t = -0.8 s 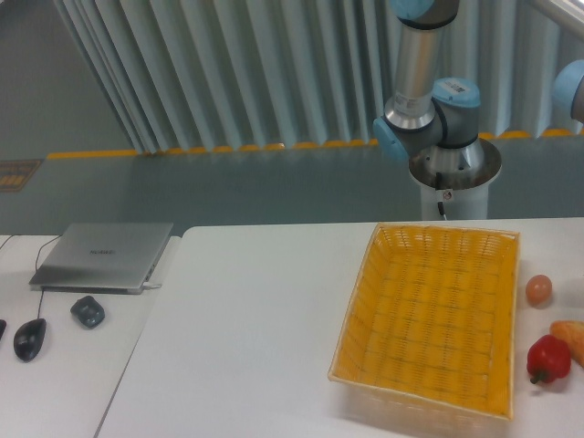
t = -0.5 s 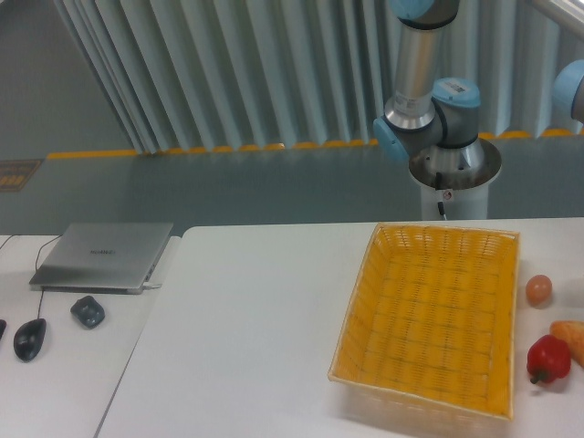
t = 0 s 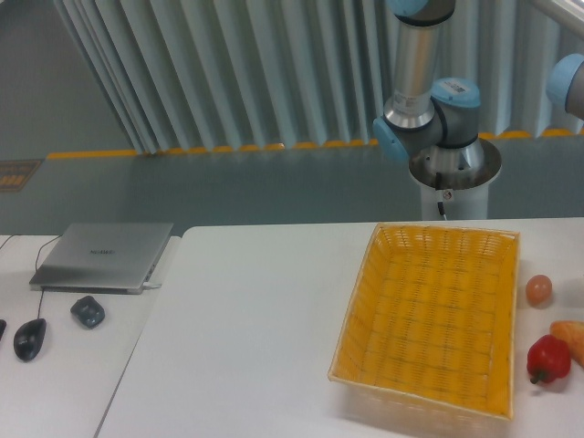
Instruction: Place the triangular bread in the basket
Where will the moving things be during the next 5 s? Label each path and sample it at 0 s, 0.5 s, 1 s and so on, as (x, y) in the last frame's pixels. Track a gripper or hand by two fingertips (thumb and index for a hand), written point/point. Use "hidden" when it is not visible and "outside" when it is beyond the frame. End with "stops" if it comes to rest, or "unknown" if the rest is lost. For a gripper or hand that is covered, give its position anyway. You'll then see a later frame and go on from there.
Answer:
triangular bread: (577, 341) (577, 341) (577, 341) (577, 341) (577, 341) (577, 341) (578, 340) (582, 337) (561, 306) (464, 302) (415, 304)
human hand: outside outside outside outside outside outside outside (0, 348)/(13, 331) (5, 330)/(19, 313) stops
gripper: outside outside/(577, 259) outside/(575, 284) outside outside outside outside outside outside (473, 285)/(473, 285) (403, 291)/(401, 289)

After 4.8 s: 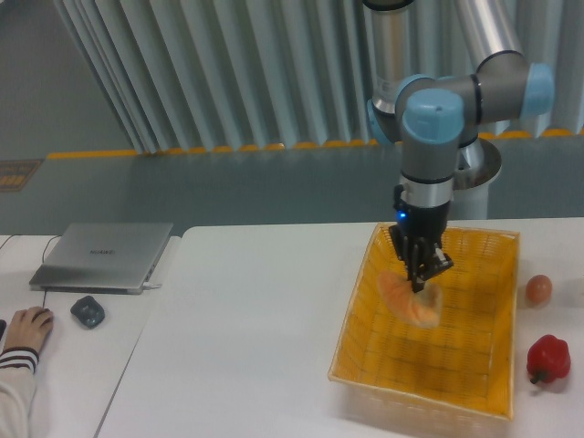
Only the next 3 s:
triangular bread: (411, 300) (420, 309) (429, 317) (434, 322) stops
gripper: (421, 287)/(421, 287) (414, 301)/(391, 279) (431, 305)/(399, 278) (506, 305)/(469, 276) outside/(562, 245) outside outside/(578, 258)

